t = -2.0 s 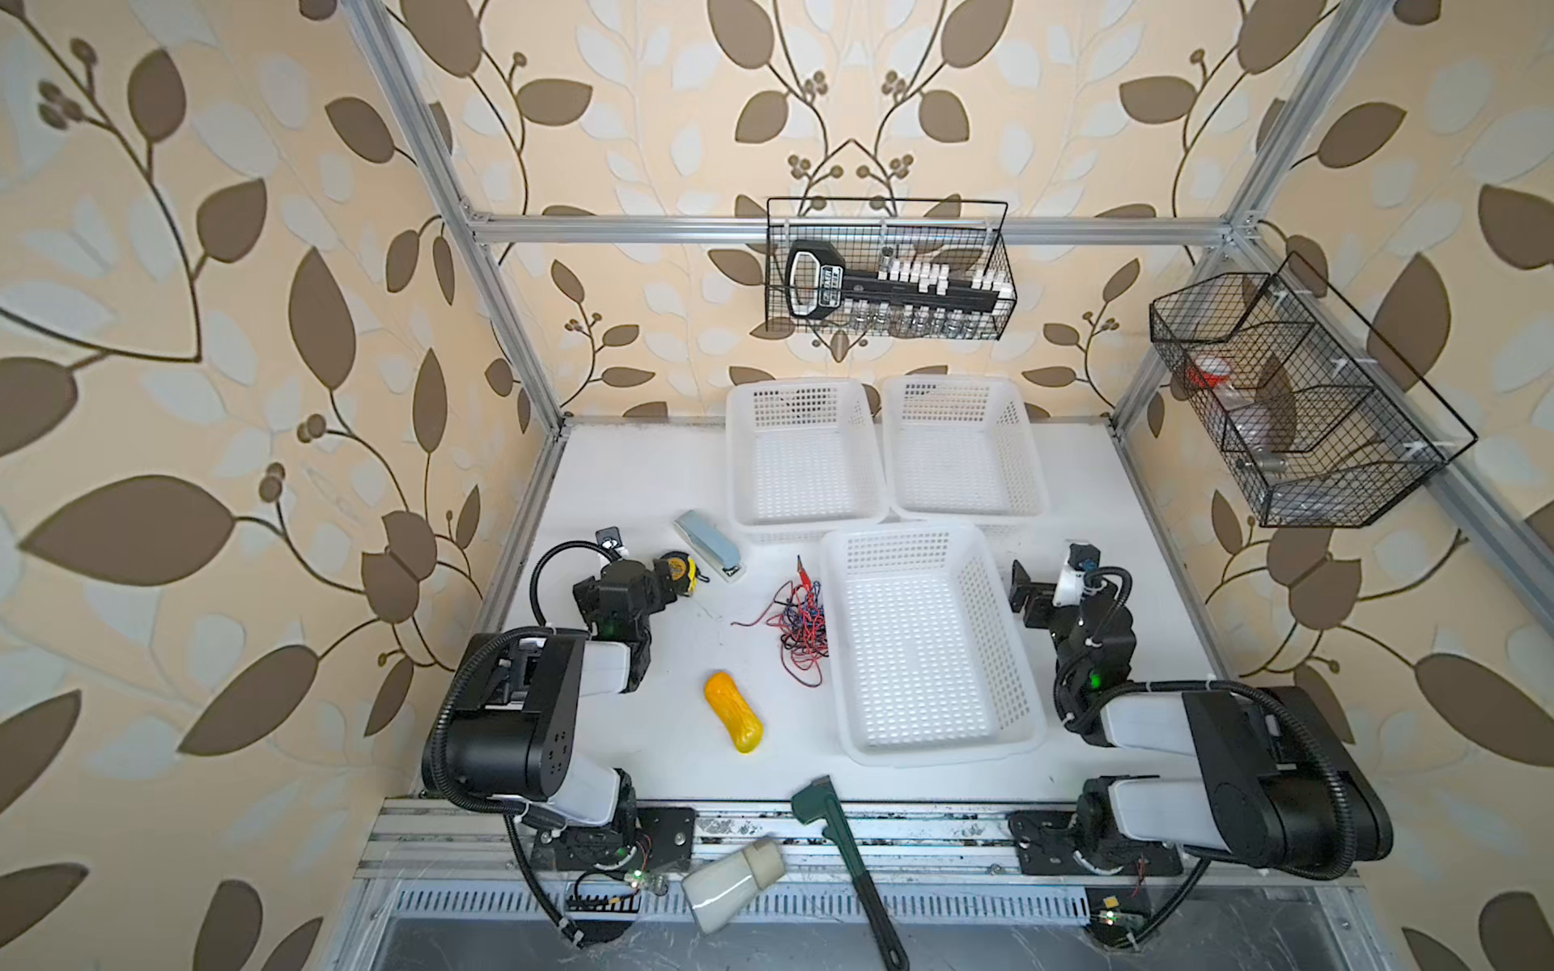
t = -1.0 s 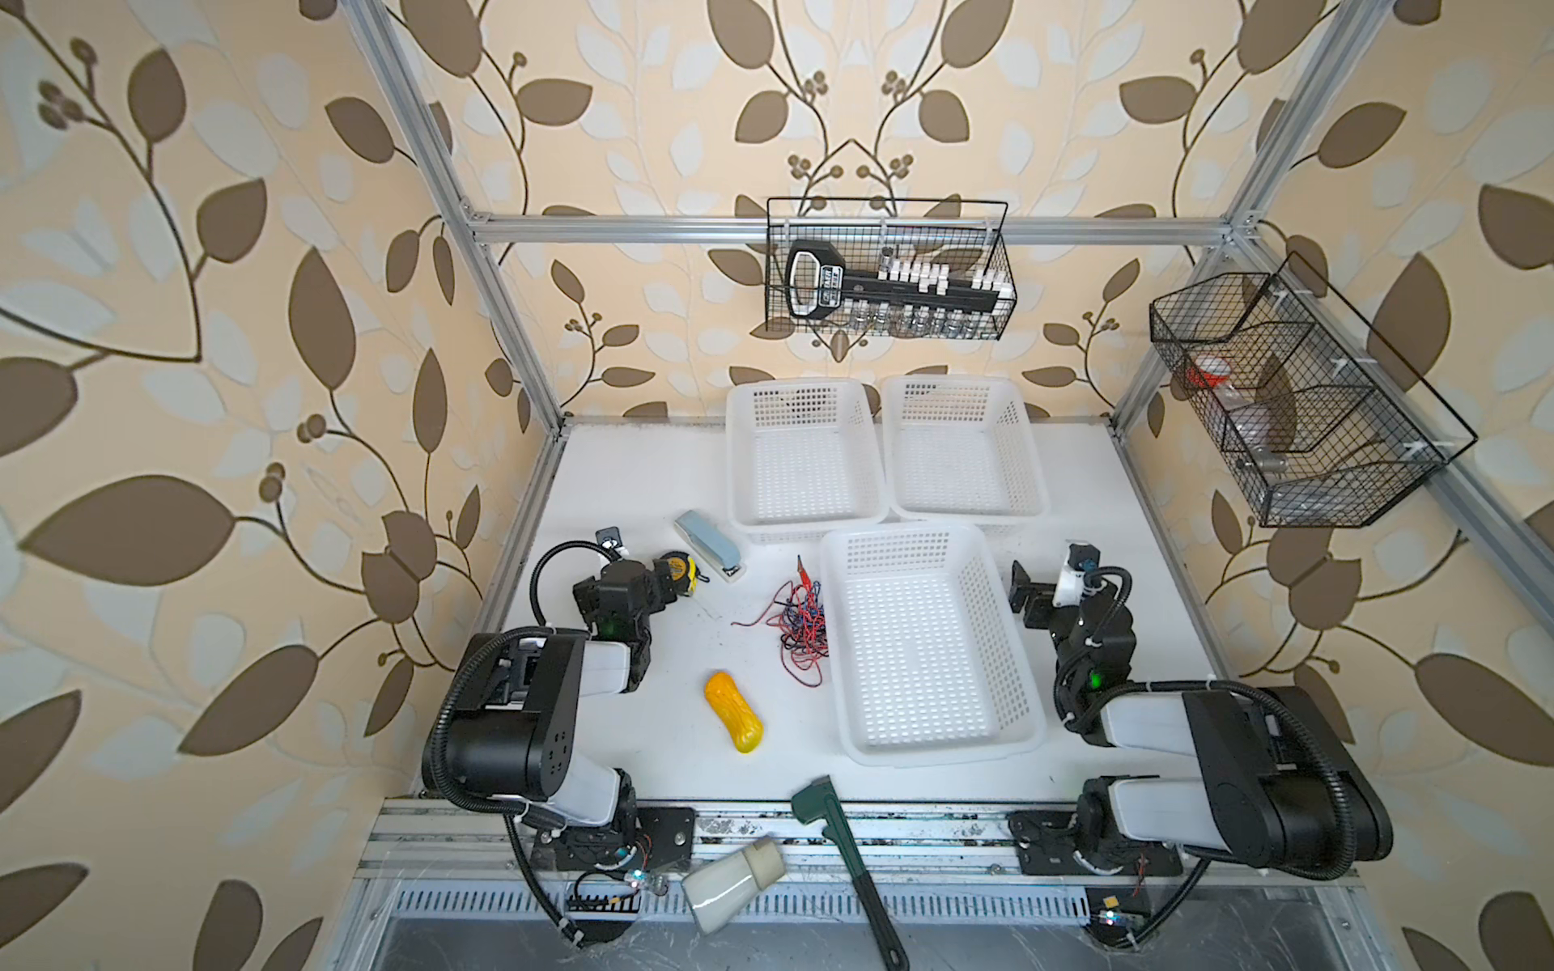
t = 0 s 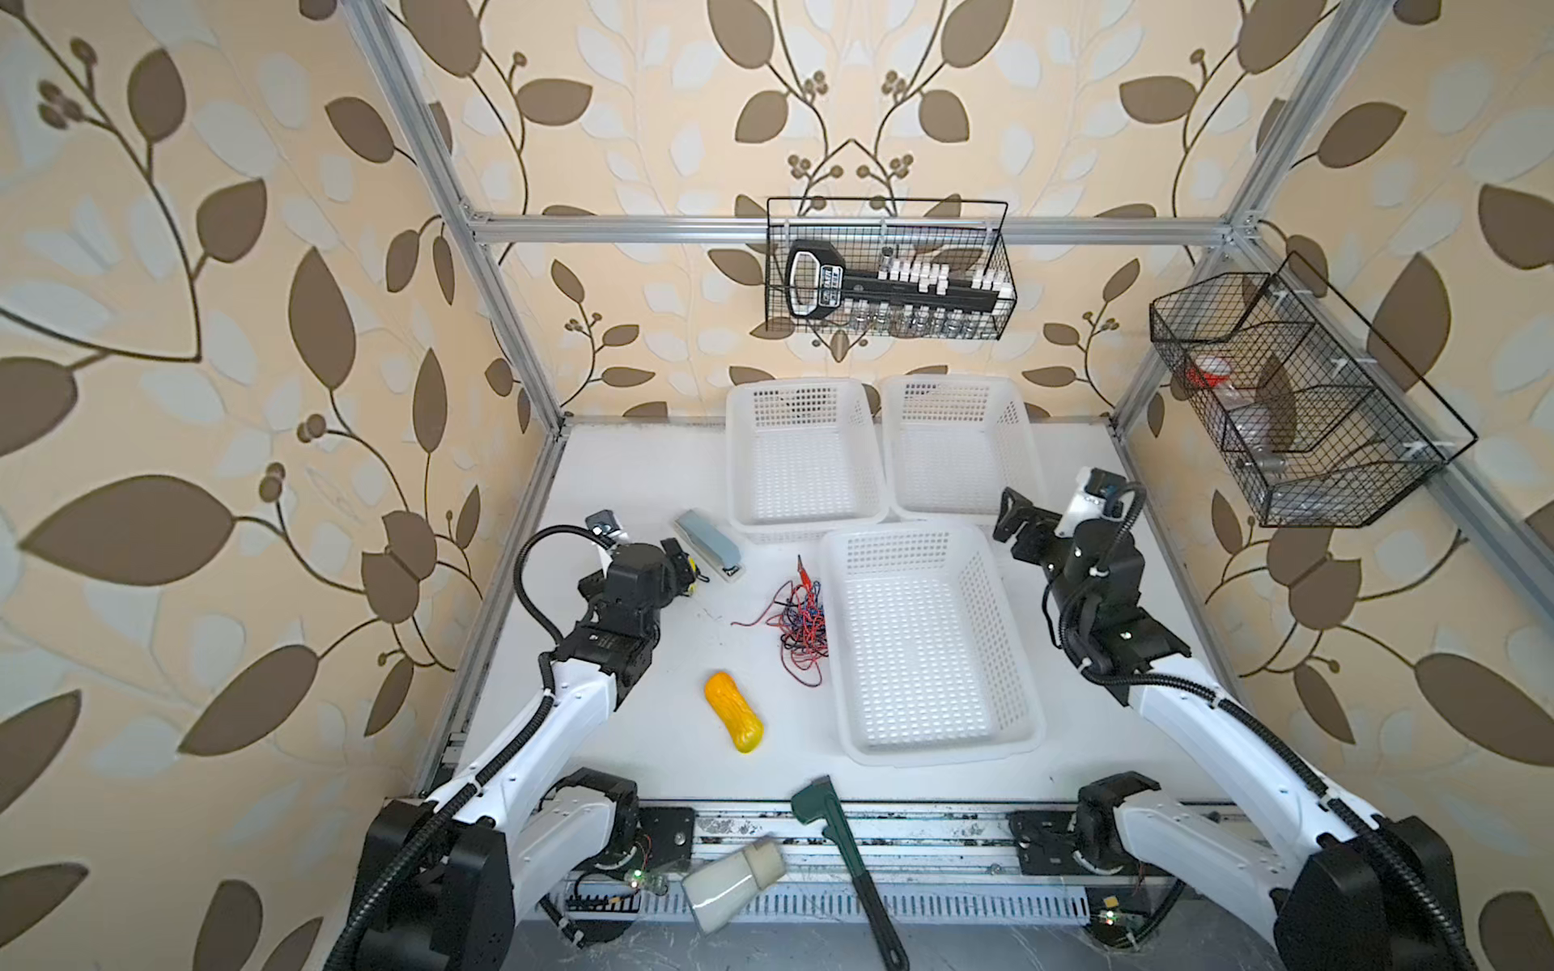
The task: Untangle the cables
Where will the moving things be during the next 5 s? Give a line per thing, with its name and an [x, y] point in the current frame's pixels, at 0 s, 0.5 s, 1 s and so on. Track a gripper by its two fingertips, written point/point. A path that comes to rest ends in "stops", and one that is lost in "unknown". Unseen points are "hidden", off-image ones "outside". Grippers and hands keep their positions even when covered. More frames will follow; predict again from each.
robot's left gripper: [612, 564]/[671, 543] [689, 574]/[749, 566] [725, 592]/[777, 588] [760, 598]/[789, 594] [777, 594]/[777, 594] [766, 587]/[766, 587] [726, 591]/[728, 590] [708, 595]/[724, 591] [688, 595]/[750, 586] stops
robot's right gripper: [1007, 492]/[1066, 510] [926, 529]/[984, 530] [884, 570]/[940, 562] [851, 570]/[901, 558] [844, 567]/[892, 554] [810, 583]/[834, 569] [794, 608]/[806, 600] [784, 591]/[785, 591] [784, 553]/[784, 553] [783, 598]/[791, 592] [788, 602]/[801, 593]

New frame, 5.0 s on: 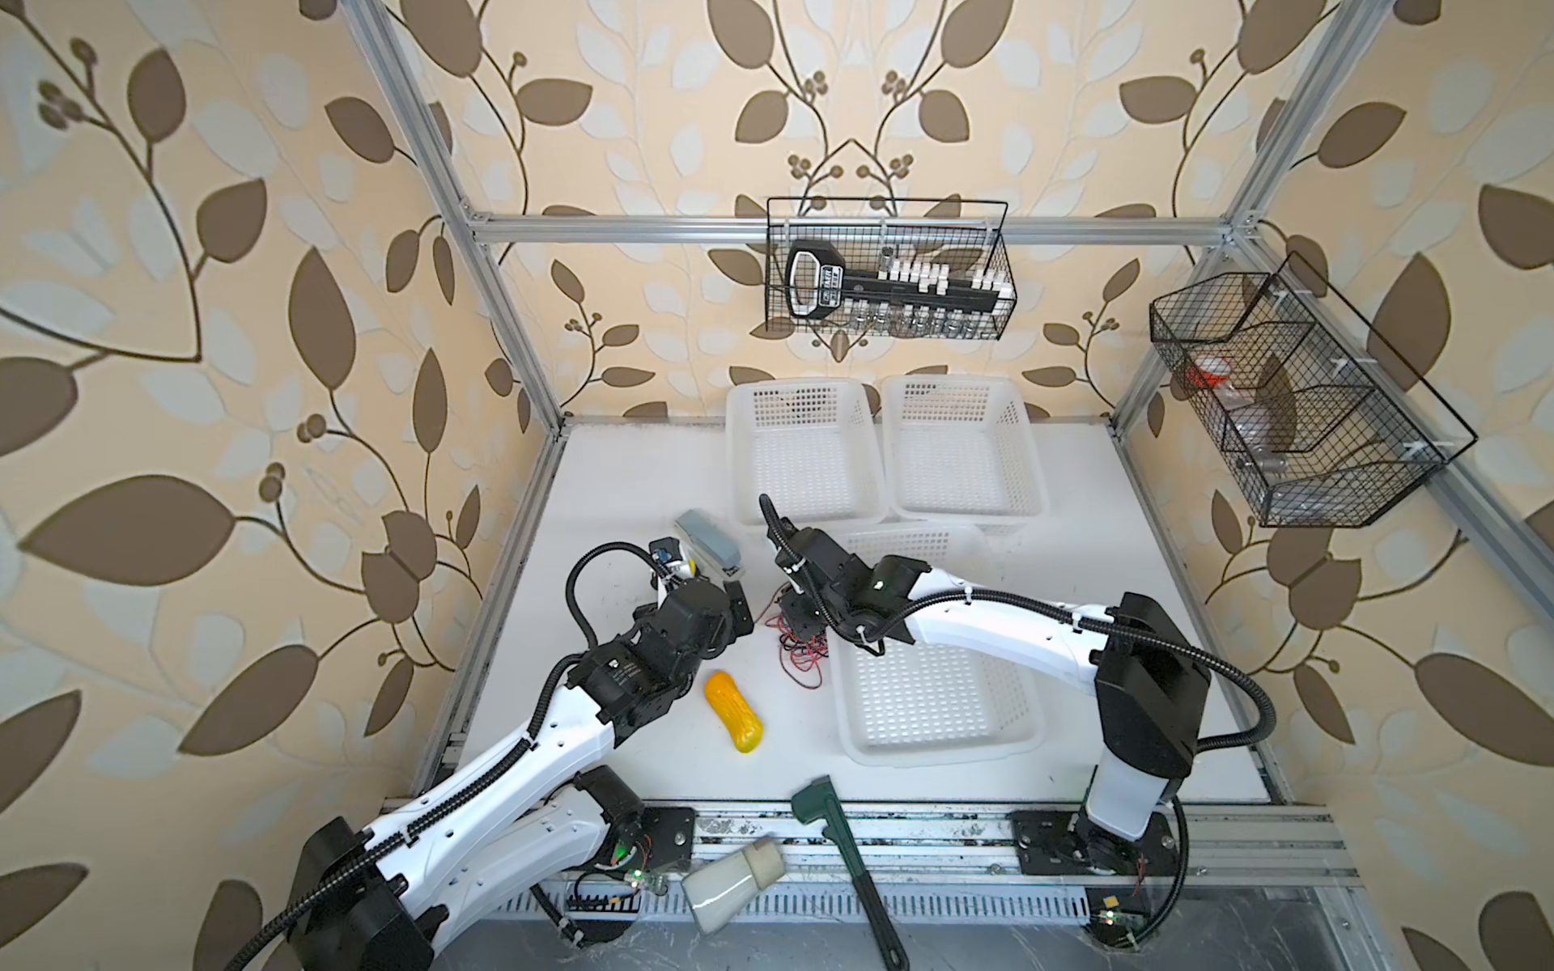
tangled red, black and blue cables: [799, 629] [797, 627] [788, 600] [777, 601] [767, 602] [775, 597] [789, 580] [783, 602] [777, 625] stops
robot's left gripper: [681, 599]/[743, 589] [680, 603]/[742, 593] [712, 601]/[770, 599] [737, 599]/[789, 604] [746, 605]/[749, 605] [719, 604]/[720, 604] [707, 604]/[707, 603] [719, 605]/[724, 605] [702, 595]/[760, 595] [747, 598]/[793, 612] [772, 598]/[779, 600]
robot's right gripper: [788, 601]/[801, 593] [792, 603]/[792, 602] [797, 559]/[797, 559] [773, 578]/[774, 578] [771, 570]/[771, 570] [849, 556]/[849, 556] [902, 537]/[902, 537] [824, 581]/[824, 581] [807, 573]/[807, 573] stops

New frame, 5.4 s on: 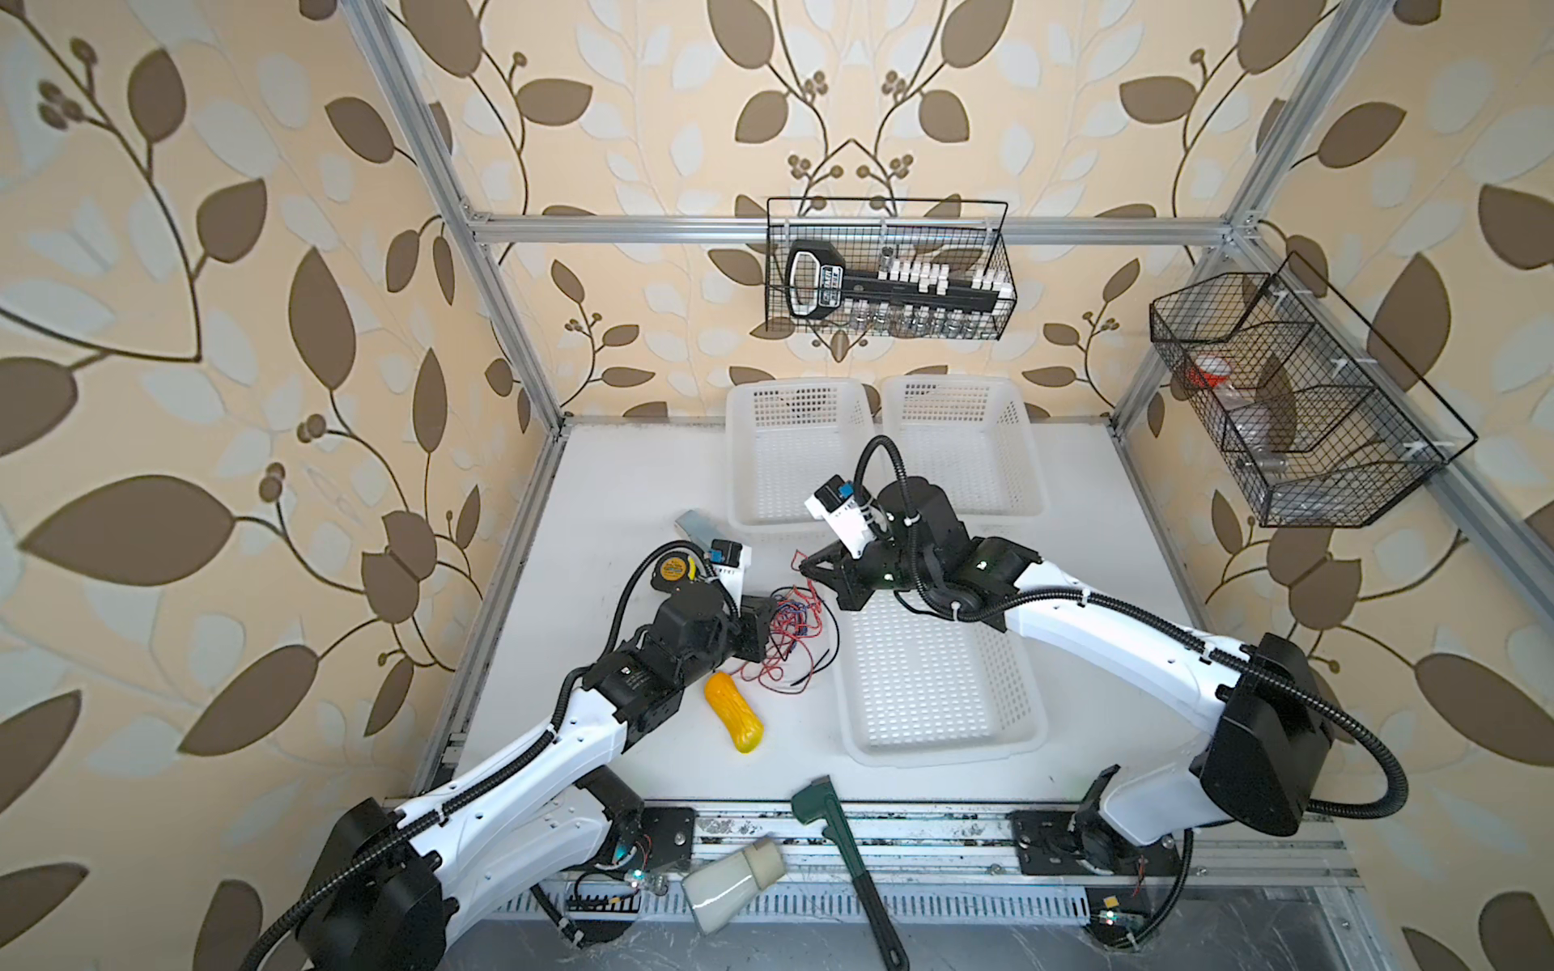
tangled red, black and blue cables: [784, 631] [786, 621] [791, 619] [788, 603] [777, 603] [789, 595] [767, 595] [774, 595] [791, 593] [799, 590] [772, 609]
robot's left gripper: [775, 600]/[775, 600] [706, 595]/[706, 595] [682, 601]/[683, 601] [671, 601]/[732, 595] [715, 590]/[772, 595] [732, 603]/[776, 607] [751, 604]/[752, 604] [721, 615]/[721, 615] [714, 615]/[715, 615] [703, 613]/[704, 613] [697, 614]/[712, 612]
robot's right gripper: [801, 569]/[802, 569] [867, 565]/[867, 565] [876, 564]/[876, 564] [827, 561]/[827, 561] [802, 551]/[802, 551] [789, 549]/[789, 549] [790, 546]/[791, 546] [882, 541]/[882, 541] [937, 536]/[937, 536] [959, 532]/[959, 532] [873, 567]/[873, 567]

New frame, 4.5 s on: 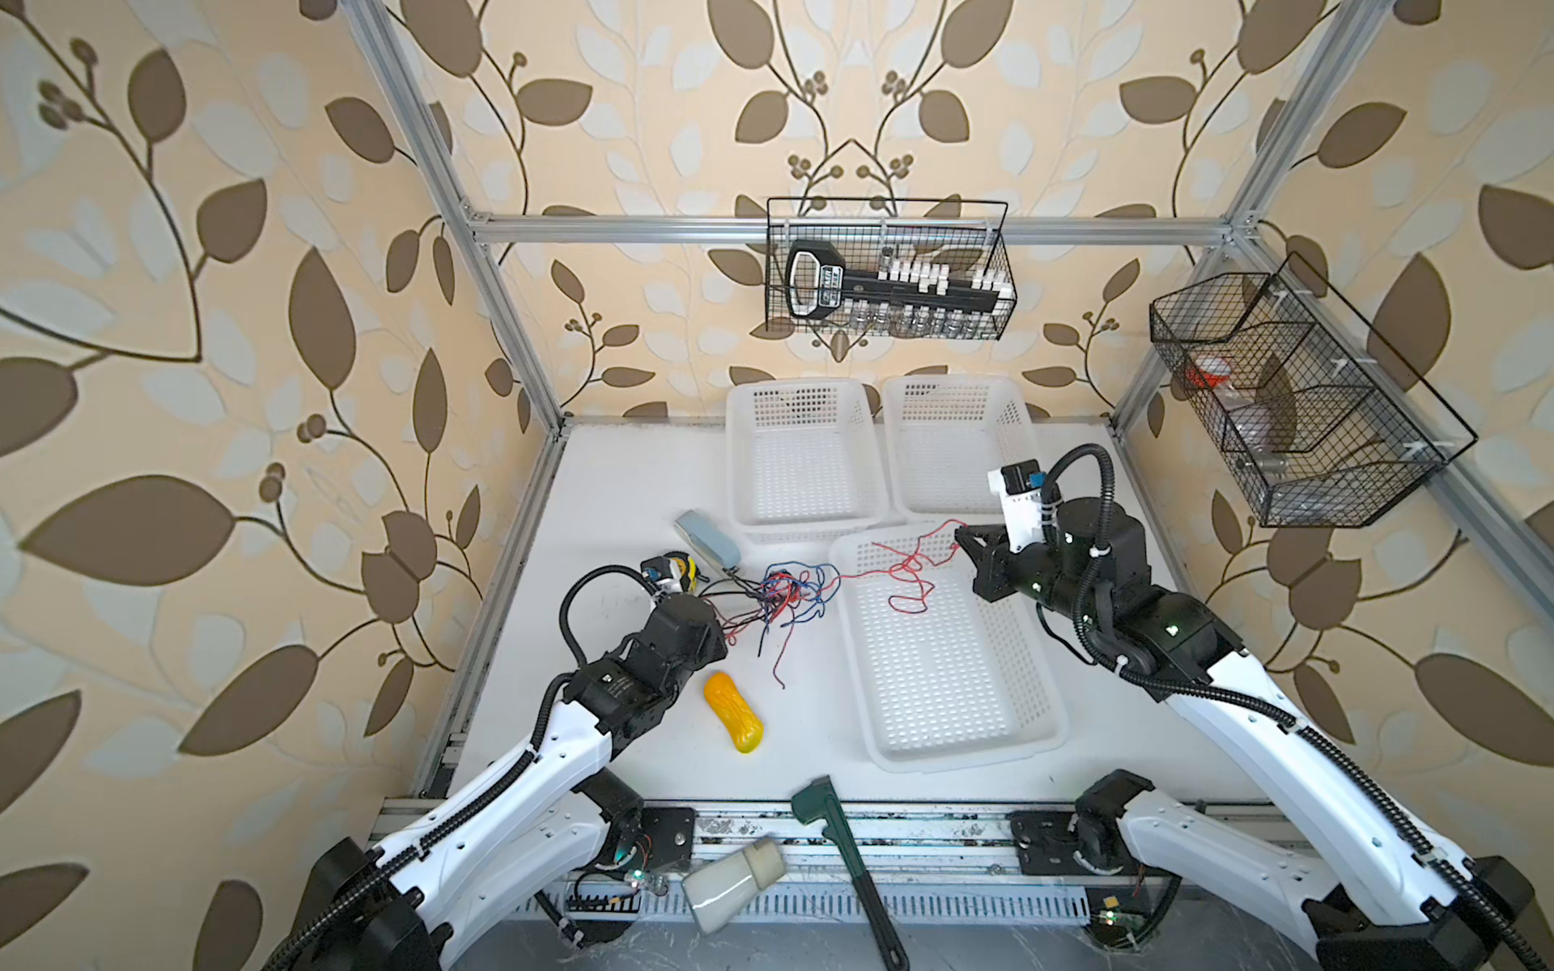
tangled red, black and blue cables: [799, 590] [772, 609] [762, 621] [758, 620] [753, 615] [750, 604] [749, 592] [747, 589] [746, 587] [749, 578] [753, 569]
robot's left gripper: [703, 613]/[704, 613] [698, 614]/[712, 612] [689, 605]/[746, 602] [696, 591]/[752, 594] [750, 575]/[796, 597] [773, 564]/[807, 579] [781, 569]/[782, 569] [779, 573]/[780, 574] [780, 573]/[781, 573] [789, 543]/[789, 543] [794, 539]/[794, 539]
robot's right gripper: [959, 532]/[959, 532] [873, 567]/[873, 567] [842, 559]/[842, 559] [827, 562]/[827, 562] [809, 543]/[809, 543] [796, 524]/[796, 524] [825, 508]/[825, 508] [840, 515]/[842, 514] [842, 544]/[866, 525] [815, 582]/[837, 563] [779, 563]/[798, 548]

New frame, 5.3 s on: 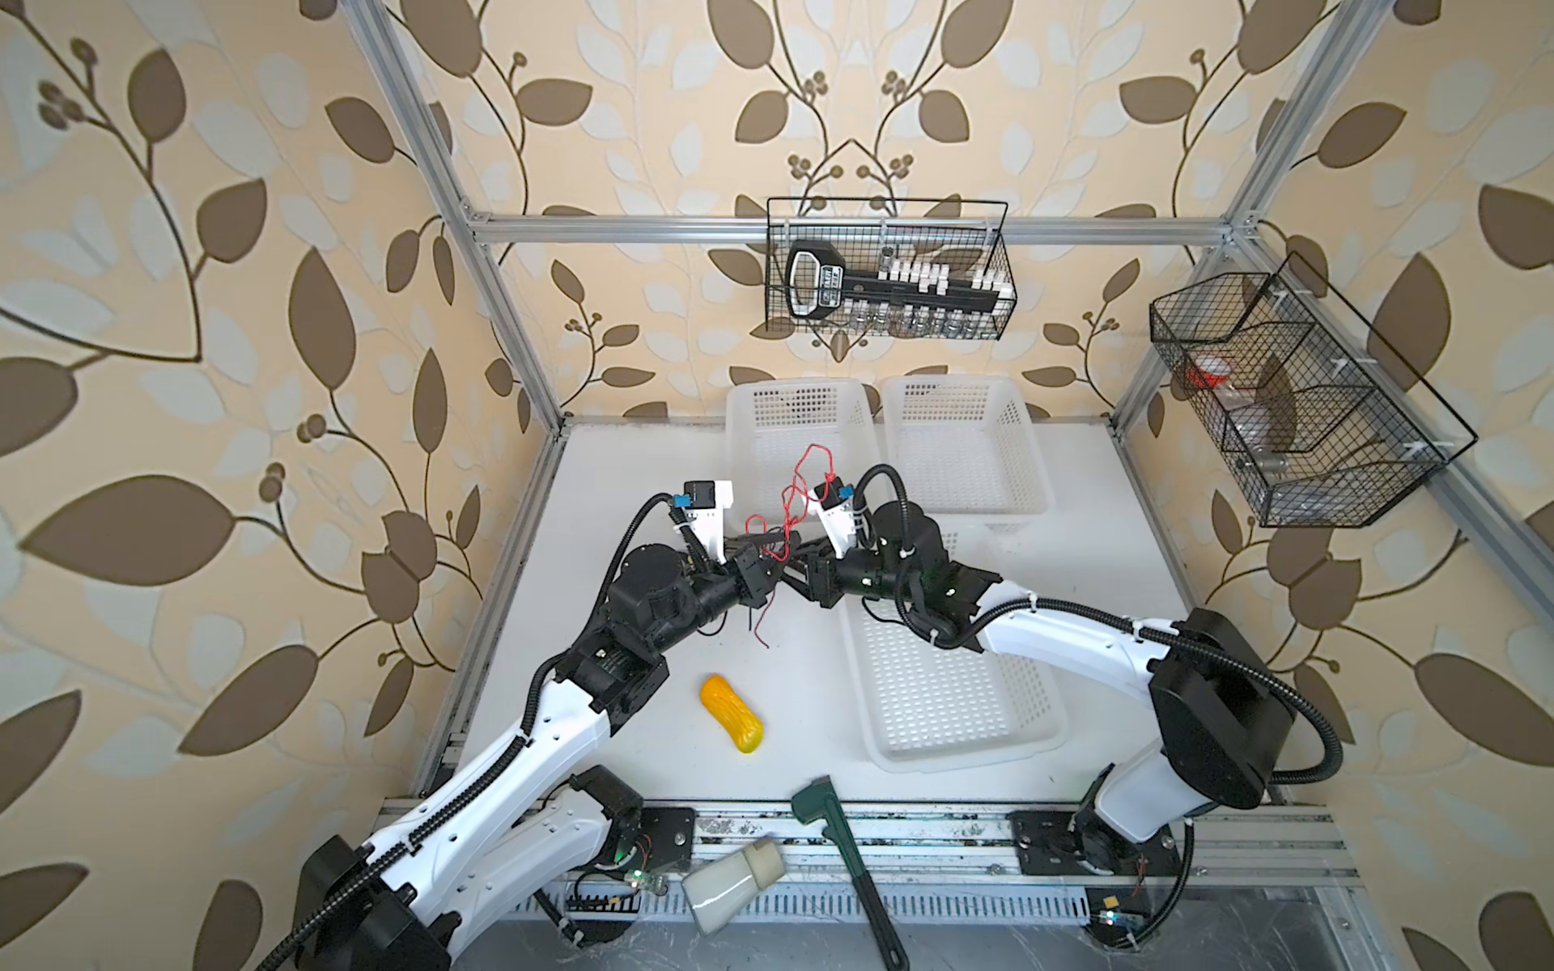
tangled red, black and blue cables: [755, 563] [746, 564] [736, 583] [694, 582] [708, 582] [733, 584] [744, 583] stops
robot's left gripper: [794, 535]/[795, 536] [772, 536]/[772, 536] [682, 547]/[682, 547] [606, 524]/[608, 524] [650, 527]/[651, 527] [719, 539]/[719, 539] [737, 540]/[738, 540] stops
robot's right gripper: [768, 565]/[777, 559] [779, 568]/[779, 568] [799, 592]/[799, 592] [815, 608]/[815, 608] [823, 605]/[823, 605] [802, 623]/[812, 613] [775, 597]/[792, 579] [767, 585]/[772, 581] stops

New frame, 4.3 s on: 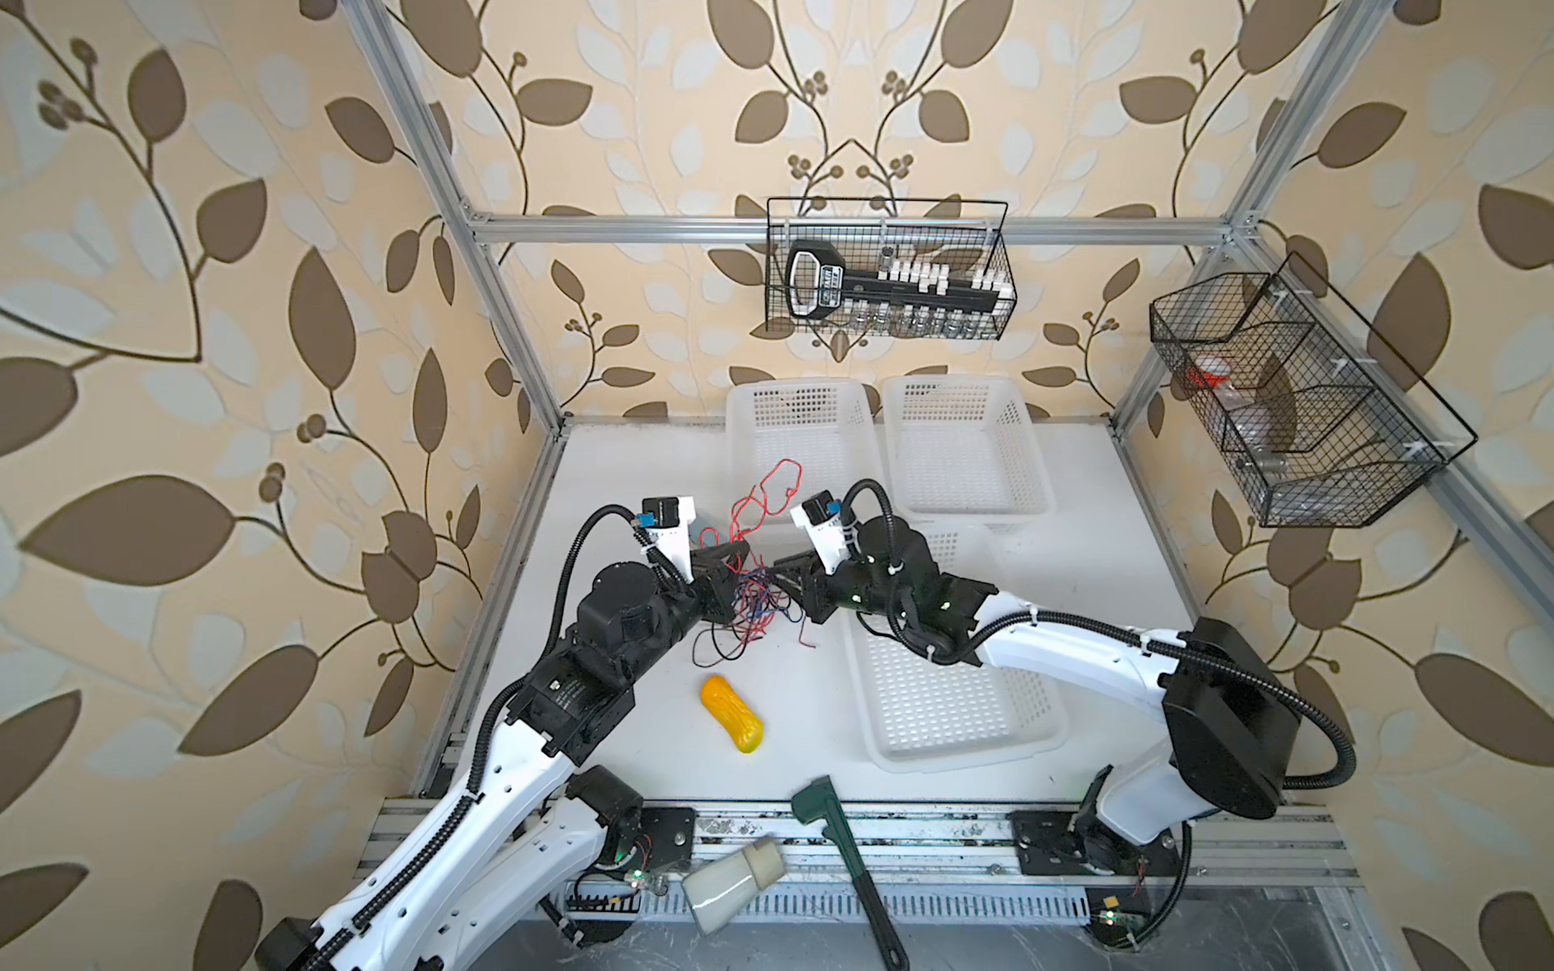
tangled red, black and blue cables: [750, 585] [751, 582] [752, 580] [753, 578] [747, 582] [741, 587] [751, 584] [757, 587] [755, 597] [759, 605] [762, 614]
robot's left gripper: [744, 543]/[745, 543] [746, 543]/[746, 543] [746, 542]/[747, 542] [748, 540]/[748, 541] [701, 542]/[702, 542] [679, 538]/[680, 538] [695, 552]/[738, 556] [698, 578]/[754, 578] [726, 574]/[762, 575] [754, 581]/[755, 581] [743, 591]/[743, 591]
robot's right gripper: [767, 574]/[774, 568] [766, 574]/[772, 570] [768, 580]/[773, 575] [770, 582]/[770, 582] [769, 591]/[769, 591] [775, 599]/[775, 599] [785, 599]/[785, 598] [783, 568]/[783, 568] [766, 579]/[766, 579] [762, 584]/[762, 584] [776, 575]/[781, 569]

